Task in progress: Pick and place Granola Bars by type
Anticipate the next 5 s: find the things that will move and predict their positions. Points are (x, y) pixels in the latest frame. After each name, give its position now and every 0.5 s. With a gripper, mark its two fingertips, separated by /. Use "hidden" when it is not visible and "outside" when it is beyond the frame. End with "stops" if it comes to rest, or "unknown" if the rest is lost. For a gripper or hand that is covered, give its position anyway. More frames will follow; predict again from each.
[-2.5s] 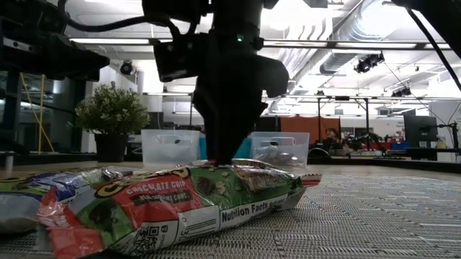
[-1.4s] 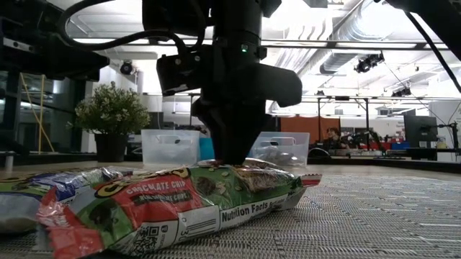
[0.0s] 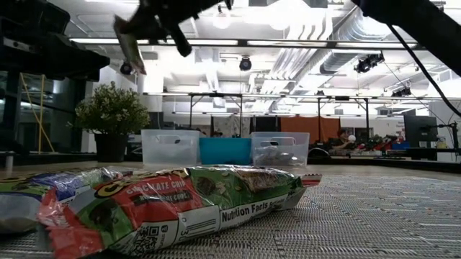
granola bar with red-tipped wrapper: (130, 45) (169, 80) (177, 112) (173, 132) (174, 132) (171, 149) (170, 156) stops
right gripper: (121, 30)/(130, 37) (168, 67)/(173, 74) (177, 101)/(182, 105) (172, 121)/(178, 125) (170, 121)/(177, 126) (167, 121)/(175, 129) (158, 107)/(167, 120) (158, 84)/(166, 97) (187, 70)/(197, 85) (193, 54)/(202, 68) (189, 46)/(192, 57)

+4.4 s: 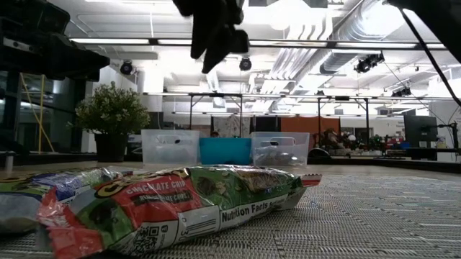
granola bar with red-tipped wrapper: (192, 181) (192, 181) (192, 181) (192, 181) (192, 181) (192, 181) (192, 181) (192, 180) (192, 177) (164, 123) (136, 65)
right gripper: (194, 58)/(205, 73) (189, 40)/(192, 51) (188, 71)/(192, 79) (187, 104)/(192, 109) (185, 149)/(196, 153) (183, 169)/(196, 175) (181, 183)/(195, 191) (179, 187)/(196, 196) (181, 186)/(193, 193) (147, 124)/(161, 128) (114, 55)/(131, 57)

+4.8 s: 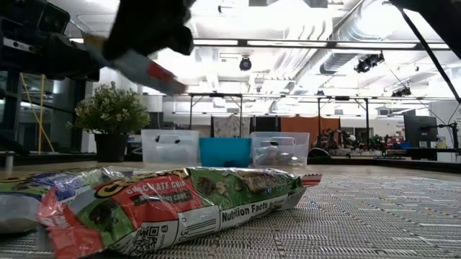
granola bar with red-tipped wrapper: (134, 65) (141, 63) (160, 75) (180, 99) (176, 109) (172, 120) (169, 131) (168, 143) (167, 149) stops
right gripper: (108, 57)/(126, 58) (126, 52)/(140, 57) (152, 65)/(162, 70) (176, 90)/(183, 95) (172, 100)/(180, 106) (167, 110)/(176, 117) (163, 111)/(173, 119) (160, 87)/(169, 97) (155, 51)/(162, 64) (148, 5)/(155, 22) (157, 9)/(164, 20)

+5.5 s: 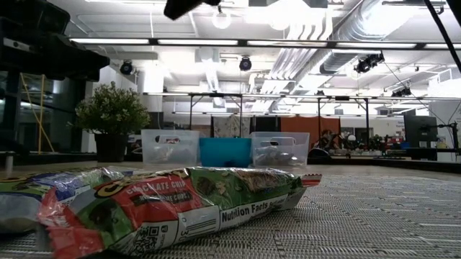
red and green chocolate chip granola bar: (179, 207) (179, 207) (179, 207) (179, 207) (179, 207) (179, 207) (197, 203) (252, 200) (256, 102) hidden hidden
purple and green oatmeal raisin granola bar: (50, 198) (50, 198) (50, 198) (50, 198) (50, 198) (50, 198) (54, 199) (95, 205) (109, 213) stops
right gripper: (166, 13)/(172, 19) (186, 70)/(194, 74) (189, 103)/(229, 100) (179, 129)/(261, 125) (169, 176)/(240, 197) (180, 207)/(244, 235) (199, 213)/(241, 232) (246, 208)/(277, 223) (258, 112)/(291, 127) outside outside

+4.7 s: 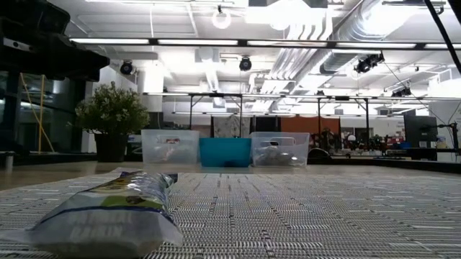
red and green chocolate chip granola bar: hidden hidden (163, 39) (171, 76) (178, 113) (180, 123) (171, 146) stops
right gripper: outside outside (160, 33)/(168, 40) (170, 68)/(176, 75) (180, 104)/(185, 109) (178, 112)/(185, 124) (169, 101)/(178, 117) (174, 57)/(180, 72) outside outside outside

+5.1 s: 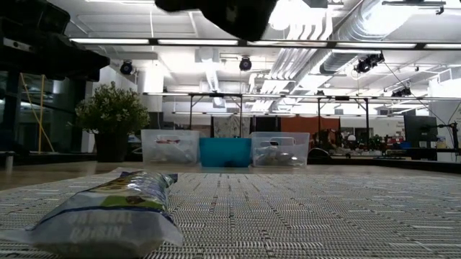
purple and green oatmeal raisin granola bar: (109, 214) (109, 214) (109, 214) (109, 214) (109, 214) (109, 214) (97, 215) (90, 216) (92, 211) (67, 134) (119, 45)
right gripper: outside outside outside (96, 70)/(178, 135) (125, 127)/(183, 150) (121, 140)/(189, 158) (108, 162)/(176, 187) (104, 178)/(165, 202) (122, 184)/(157, 197) (108, 121)/(128, 131) (138, 41)/(148, 48)

